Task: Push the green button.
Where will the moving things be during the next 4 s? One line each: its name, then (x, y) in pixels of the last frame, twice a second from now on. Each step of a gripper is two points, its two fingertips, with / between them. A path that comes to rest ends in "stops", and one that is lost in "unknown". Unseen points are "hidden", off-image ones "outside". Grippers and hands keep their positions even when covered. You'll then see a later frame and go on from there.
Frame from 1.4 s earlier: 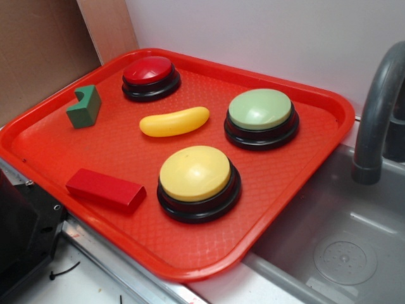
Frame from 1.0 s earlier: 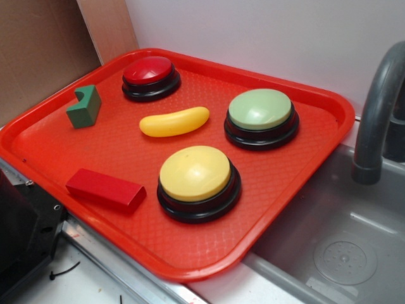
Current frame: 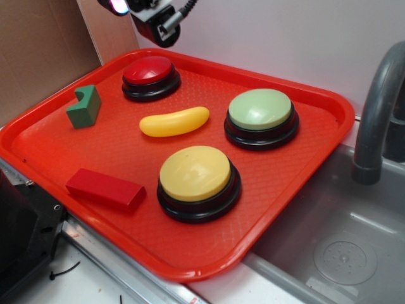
robot's right gripper: (140, 16)/(175, 39) (230, 62)/(258, 88) (259, 89)/(286, 117) (252, 96)/(279, 123) (239, 77)/(269, 102) (227, 56)/(258, 79) (213, 37)/(248, 54) (202, 28)/(239, 43) (197, 24)/(234, 39)

